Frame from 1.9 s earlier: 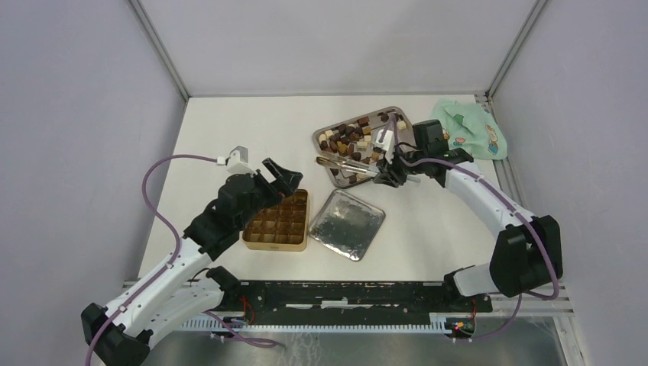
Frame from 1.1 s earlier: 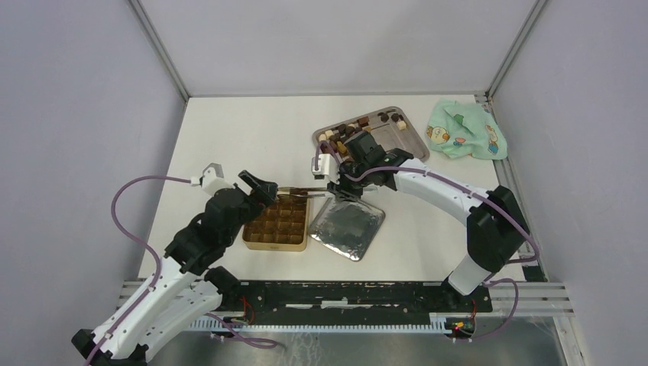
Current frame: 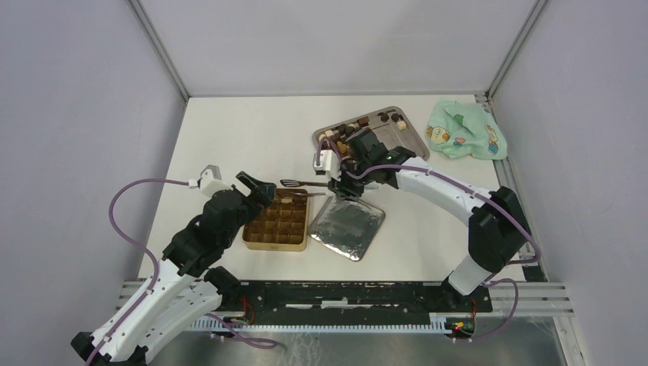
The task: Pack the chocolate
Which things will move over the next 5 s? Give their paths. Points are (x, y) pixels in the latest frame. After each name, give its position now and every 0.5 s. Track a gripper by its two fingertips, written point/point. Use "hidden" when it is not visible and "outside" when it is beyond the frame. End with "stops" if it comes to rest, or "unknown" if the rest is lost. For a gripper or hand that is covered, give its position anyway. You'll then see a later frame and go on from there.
metal tongs: (329, 189) (362, 171) (400, 158) (408, 151) (411, 149) (410, 148) (407, 147) (403, 148) (401, 150) (401, 149) (410, 152)
robot's left gripper: (254, 201)/(273, 185) (260, 198)/(279, 182) (266, 197)/(285, 182) (271, 196)/(292, 181) stops
robot's right gripper: (337, 198)/(338, 187) (375, 179)/(379, 170) (402, 166)/(408, 159) (408, 157)/(414, 150) (412, 156)/(418, 150) (411, 158)/(417, 152) (406, 157)/(412, 150) (401, 159)/(406, 152) stops

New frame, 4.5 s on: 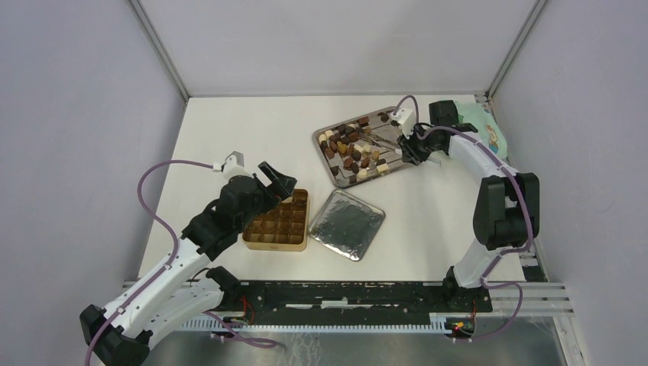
metal tongs: (401, 149) (410, 152) (414, 158) (414, 157) (414, 156) (414, 156) (415, 153) (405, 146) (355, 174) (321, 191) (314, 189)
caramel chocolate piece: (376, 156) (376, 156) (376, 156) (378, 152) (380, 149) (382, 145) (382, 142) (366, 128) (311, 168) (276, 193) (274, 196)
robot's left gripper: (273, 193)/(294, 179) (271, 193)/(291, 179) (270, 194)/(290, 180) (270, 194)/(290, 180) (271, 194)/(291, 181) (271, 194)/(291, 180) (271, 194)/(291, 180) (270, 194)/(290, 180) (259, 196)/(280, 182) (250, 199)/(270, 184) (248, 199)/(268, 184)
robot's right gripper: (403, 159)/(407, 153) (405, 159)/(408, 154) (417, 169)/(422, 163) (416, 174)/(422, 167) (418, 170)/(423, 164) (419, 167)/(424, 162) (418, 163)/(423, 158) (407, 156)/(411, 150) (357, 180)/(358, 172) (328, 201)/(328, 193) (322, 197)/(322, 189)

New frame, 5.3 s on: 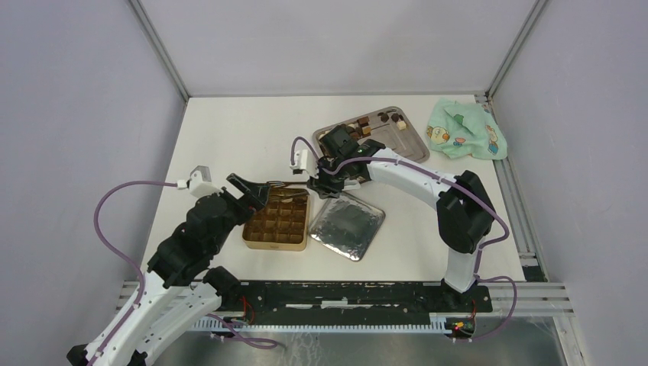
metal tongs: (313, 188) (314, 184) (371, 152) (411, 151) (412, 160) (410, 159) (409, 156) stops
robot's left gripper: (248, 199)/(268, 184) (248, 199)/(268, 184) (253, 198)/(272, 184) (261, 196)/(281, 181) (263, 195)/(283, 180) (264, 194)/(284, 180) (264, 194)/(285, 180) (256, 197)/(279, 185) (247, 197)/(258, 193) (245, 207)/(251, 205) (244, 209)/(251, 207)
robot's right gripper: (321, 197)/(321, 185) (322, 191)/(323, 182) (377, 161)/(380, 154) (415, 164)/(420, 158) (415, 170)/(421, 163) (413, 170)/(419, 163) (407, 165)/(412, 158) stops

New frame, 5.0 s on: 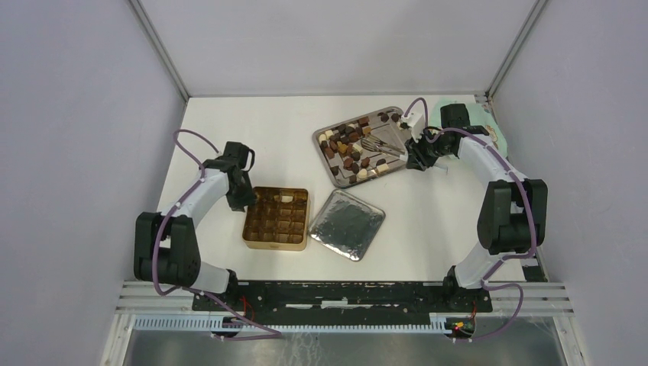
metal tongs: (404, 156) (404, 156) (403, 153) (402, 151) (401, 151) (401, 151) (379, 155) (350, 162) (320, 174) (308, 181) (307, 180)
gold compartment box: (276, 219) (279, 209) (276, 199) (275, 197) (276, 199) (276, 202) (281, 206) stops
white chocolate piece: (287, 199) (282, 188) (281, 177) (282, 175) (284, 178) (286, 181) (291, 186) stops
caramel chocolate piece: (275, 198) (270, 190) (268, 180) (269, 177) (271, 179) (273, 182) (278, 186) stops
white chocolate piece: (366, 145) (365, 143) (363, 139) (362, 137) (361, 136) (361, 136) (336, 144) (304, 156) (275, 172) (268, 181) (268, 182)
robot's left gripper: (245, 209)/(251, 207) (249, 206)/(250, 206) (244, 192)/(245, 192) (246, 191)/(246, 191) (242, 181)/(243, 181) (248, 193)/(249, 193) (257, 198)/(257, 198) (252, 194)/(261, 194) (221, 182)/(246, 174) (216, 194)/(238, 183) (217, 195)/(238, 183)
robot's right gripper: (407, 165)/(411, 160) (406, 166)/(411, 160) (405, 162)/(410, 156) (406, 160)/(410, 155) (405, 160)/(409, 154) (404, 160)/(408, 154) (391, 163)/(394, 157) (354, 170)/(355, 162) (323, 185)/(324, 177) (315, 187)/(315, 179) (314, 187)/(315, 176)

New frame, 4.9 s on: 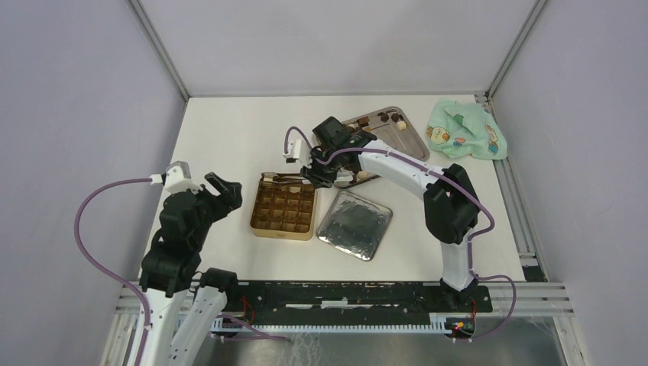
metal tongs: (307, 180) (310, 176) (338, 165) (397, 155) (398, 156) (399, 157) (395, 157) (394, 154) (400, 147) (375, 173) (358, 190)
brown chocolate piece: hidden hidden hidden (366, 131) (366, 131) (366, 131) (366, 131) (366, 131) (365, 132) (332, 166) (311, 190)
robot's left gripper: (216, 195)/(238, 183) (218, 195)/(239, 183) (241, 186)/(259, 176) (255, 185)/(270, 175) stops
robot's right gripper: (314, 187)/(315, 177) (313, 187)/(314, 177) (344, 168)/(346, 159) (404, 165)/(409, 159) (405, 166)/(409, 160) (402, 167)/(407, 161) (398, 165)/(402, 159) (398, 162)/(402, 157) (403, 155)/(406, 150) (385, 170)/(387, 163) (366, 201)/(366, 194)

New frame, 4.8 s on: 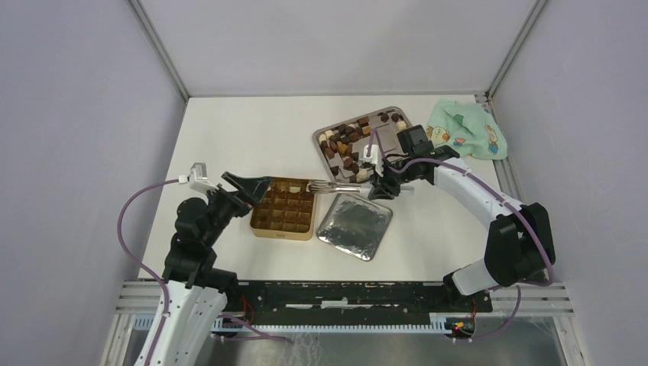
metal tongs: (360, 188) (355, 194) (352, 194) (351, 192) (360, 177) (398, 159) (416, 161) (399, 158) (390, 156) stops
brown chocolate piece: (313, 187) (309, 194) (307, 195) (305, 203) stops
robot's right gripper: (368, 196)/(369, 189) (363, 202)/(363, 195) (359, 202)/(359, 195) (358, 201)/(358, 193) (365, 186)/(366, 178) (402, 169)/(406, 163) (421, 171)/(425, 165) (405, 168)/(408, 162) (394, 165)/(398, 159) stops

